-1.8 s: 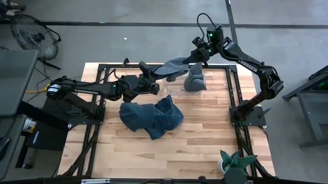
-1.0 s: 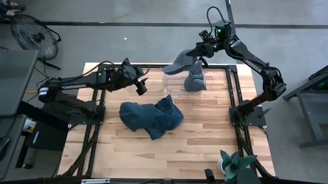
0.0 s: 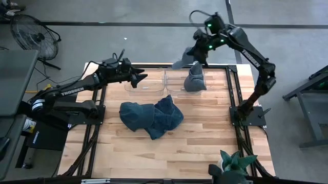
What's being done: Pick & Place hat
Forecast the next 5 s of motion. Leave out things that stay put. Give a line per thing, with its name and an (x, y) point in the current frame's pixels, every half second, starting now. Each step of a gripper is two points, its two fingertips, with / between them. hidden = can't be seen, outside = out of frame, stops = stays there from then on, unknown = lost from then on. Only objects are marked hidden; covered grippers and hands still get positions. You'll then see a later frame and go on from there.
gray baseball cap: (184, 58) (185, 63) (186, 68) (188, 71) (190, 73) (193, 75) (194, 76) stops
robot's left gripper: (144, 69)/(147, 73) (145, 69)/(147, 73) (145, 69)/(147, 73) (145, 70)/(147, 74) (145, 69)/(147, 73) (145, 69)/(147, 73) (145, 69)/(147, 73) (145, 70)/(147, 73) (145, 71)/(147, 75) (138, 79)/(141, 82) (125, 88)/(130, 89)
robot's right gripper: (187, 55)/(187, 55) (184, 62)/(184, 62) (186, 56)/(186, 56) (189, 59)/(189, 59) (194, 73)/(194, 73) (194, 83)/(194, 83) (199, 85)/(199, 85) (199, 87)/(201, 82) (200, 88)/(203, 82) (202, 87)/(206, 82) (202, 87)/(206, 81)

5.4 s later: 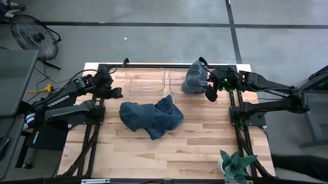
dark teal baseball cap: (136, 116) (136, 116) (137, 116) (138, 116) (139, 114) (139, 114) (139, 111) (139, 108) (137, 105) (133, 100) (132, 92)
robot's left gripper: (117, 96)/(123, 96) (116, 104)/(122, 103) (117, 109)/(123, 108) (124, 110)/(128, 109) (130, 108)/(133, 106) (131, 106)/(132, 105) (131, 103)/(131, 103) (130, 97)/(130, 97) (129, 90)/(129, 90) (129, 88)/(129, 88) (125, 79)/(125, 79)
robot's right gripper: (203, 87)/(206, 81) (203, 87)/(206, 81) (203, 87)/(206, 81) (203, 87)/(206, 81) (203, 87)/(206, 81) (203, 87)/(206, 81) (204, 87)/(207, 81) (208, 84)/(212, 78) stops

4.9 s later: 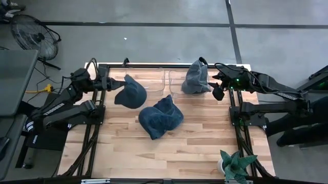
dark teal baseball cap: (132, 94) (135, 87) (137, 81) stops
robot's left gripper: (126, 82)/(126, 82) (125, 73)/(125, 73) (135, 67)/(135, 67) (134, 64)/(134, 64) (133, 65)/(133, 65) (137, 66)/(137, 66) (136, 67)/(136, 67) (134, 70)/(134, 70) (130, 67)/(135, 68) (127, 67)/(130, 68) (125, 76)/(127, 78)
robot's right gripper: (208, 84)/(212, 78) (208, 84)/(212, 78) (208, 84)/(212, 78) (208, 83)/(212, 77) (208, 83)/(212, 77) (209, 83)/(212, 77) (209, 83)/(212, 77) (209, 83)/(213, 77) (208, 83)/(212, 77) (206, 96)/(208, 89) (197, 110)/(197, 105)

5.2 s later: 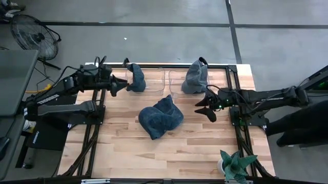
blue denim cap: (156, 122) (156, 122) (156, 122) (156, 122) (156, 122) (156, 122) (156, 122) (155, 122) (156, 123) (161, 118) (162, 105)
robot's left gripper: (128, 81)/(129, 84) (131, 96)/(132, 99) (136, 106)/(137, 110) (138, 108)/(139, 111) (138, 107)/(139, 111) (138, 106)/(139, 110) (138, 105)/(139, 109) (138, 105)/(140, 109) (138, 106)/(140, 109) (140, 104)/(141, 107) (141, 99)/(141, 103)
robot's right gripper: (195, 111)/(195, 106) (179, 119)/(181, 115) (169, 122)/(171, 119) (167, 122)/(170, 120) (170, 121)/(173, 118) (169, 119)/(172, 116) (166, 121)/(169, 118) (165, 123)/(167, 121) (164, 123)/(164, 123) (164, 116)/(164, 116) (165, 101)/(165, 101)

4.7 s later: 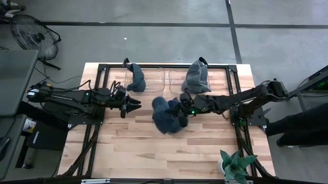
blue denim cap: (165, 115) (160, 99) (161, 77) (164, 64) (167, 57) (169, 52) (169, 51) (170, 51) (169, 50) stops
robot's left gripper: (141, 102)/(141, 106) (143, 97)/(142, 101) (148, 95)/(148, 98) (154, 88)/(154, 89) (165, 79)/(165, 79) (174, 76)/(174, 76) (178, 72)/(179, 72) (177, 69)/(178, 68) (174, 67)/(176, 66) (172, 63)/(173, 62) (168, 60)/(170, 59)
robot's right gripper: (166, 111)/(166, 111) (164, 93)/(164, 93) (166, 71)/(166, 71) (170, 58)/(170, 58) (174, 48)/(174, 48) (177, 43)/(177, 43) (177, 45)/(177, 45) (177, 44)/(177, 44) (176, 47)/(176, 47) stops

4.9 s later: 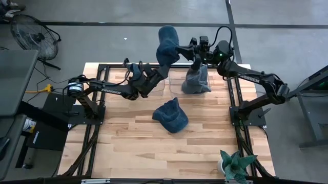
blue denim cap: (168, 47) (170, 49) (173, 49) (176, 51) (175, 53) (175, 54) (173, 58) (166, 59) (160, 63) (151, 66) (146, 71)
robot's left gripper: (169, 61)/(171, 61) (167, 57)/(168, 57) (165, 56)/(166, 55) (167, 57)/(168, 57) (168, 57)/(168, 57) (168, 57)/(168, 57) (168, 57)/(168, 57) (165, 51)/(165, 51) (159, 52)/(159, 52) (150, 57)/(150, 57) (146, 60)/(146, 60)
robot's right gripper: (176, 48)/(176, 48) (177, 52)/(177, 52) (181, 55)/(181, 55) (182, 58)/(182, 58) (181, 62)/(181, 62) (180, 62)/(180, 62) (183, 64)/(182, 61) (195, 60)/(192, 55) (196, 58)/(195, 54) (195, 56)/(196, 53) (194, 55)/(197, 52)

